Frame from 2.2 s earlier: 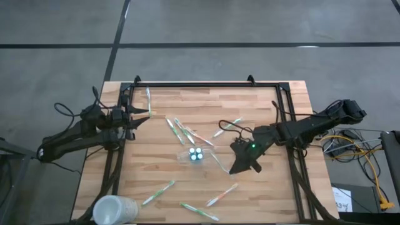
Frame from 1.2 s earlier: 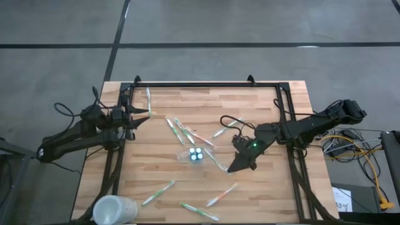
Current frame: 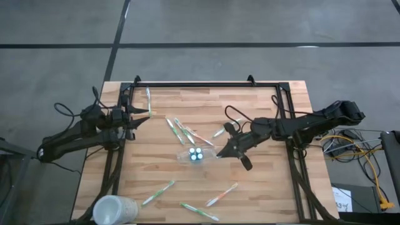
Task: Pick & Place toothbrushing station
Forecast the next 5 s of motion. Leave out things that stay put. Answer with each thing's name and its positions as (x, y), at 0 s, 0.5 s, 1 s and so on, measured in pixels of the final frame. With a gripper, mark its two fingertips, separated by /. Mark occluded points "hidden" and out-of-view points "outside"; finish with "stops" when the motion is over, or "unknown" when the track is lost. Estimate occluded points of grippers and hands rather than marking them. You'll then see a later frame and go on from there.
green and white toothbrush: (214, 154) (206, 154) (206, 154) (205, 153) (205, 154) stops
robot's right gripper: (218, 156)/(218, 157) (208, 156)/(208, 156) (207, 153)/(207, 153) (206, 150)/(207, 151) (207, 151)/(207, 151) (209, 152)/(209, 153) (212, 154)/(212, 154) stops

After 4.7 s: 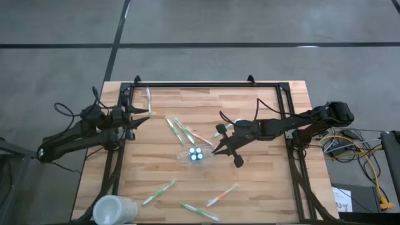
robot's right gripper: (212, 154)/(212, 154) (211, 152)/(213, 156) (207, 149)/(210, 155) (210, 157)/(209, 157) (213, 162)/(209, 157) (212, 162)/(209, 158) (210, 146)/(210, 143) (224, 112)/(226, 111) (235, 107)/(238, 109) (240, 109)/(244, 111) (238, 114)/(242, 117)

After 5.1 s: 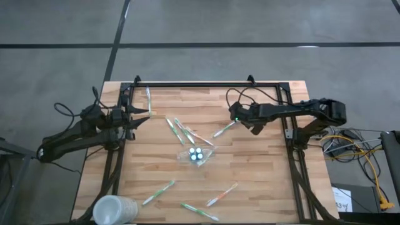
green and white toothbrush: (227, 128) (227, 128) (227, 128) (228, 129) (229, 129) (226, 124) (217, 121) (209, 128) (208, 135) (208, 140) (206, 142)
robot's right gripper: (238, 116)/(241, 120) (238, 116)/(241, 120) (235, 119)/(237, 122) (235, 121)/(236, 122) (235, 120)/(236, 120) (231, 106)/(231, 106) (216, 98)/(216, 98) (205, 113)/(205, 113) (203, 122)/(203, 122) (204, 126)/(204, 126) (201, 130)/(201, 130)

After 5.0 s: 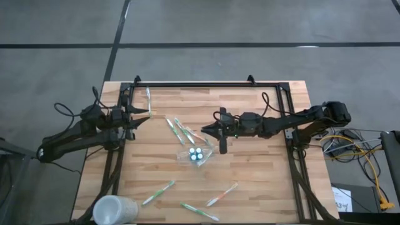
robot's right gripper: (201, 130)/(201, 130) (194, 136)/(194, 135) (198, 143)/(198, 143) (199, 142)/(199, 141) (199, 143)/(201, 139) (203, 130)/(205, 125) (211, 127)/(213, 123) (211, 127)/(213, 123) (211, 127)/(213, 123) (210, 136)/(211, 133) (225, 129)/(225, 126)

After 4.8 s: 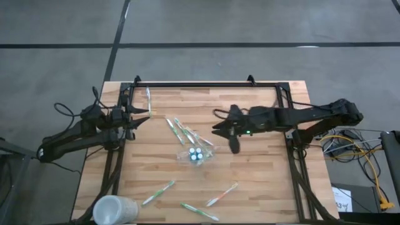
robot's left gripper: (150, 111)/(151, 117) (150, 111)/(151, 117) (150, 111)/(151, 117) (150, 111)/(151, 117) (150, 111)/(151, 117) (151, 111)/(151, 117) (150, 105)/(151, 109) (150, 96)/(152, 98) (153, 95)/(156, 95) (150, 96)/(153, 96) (146, 98)/(149, 97)
robot's right gripper: (212, 132)/(213, 128) (243, 126)/(242, 122) (258, 123)/(257, 120) (257, 125)/(256, 122) (256, 126)/(255, 123) (255, 126)/(254, 123) stops

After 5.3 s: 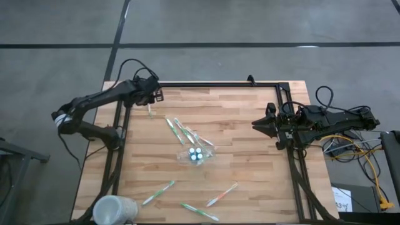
robot's left gripper: (146, 98)/(150, 97) (145, 94)/(151, 92) (145, 94)/(151, 92) (146, 95)/(152, 93) (147, 105)/(153, 104) (147, 108)/(153, 107) (149, 112)/(155, 112) stops

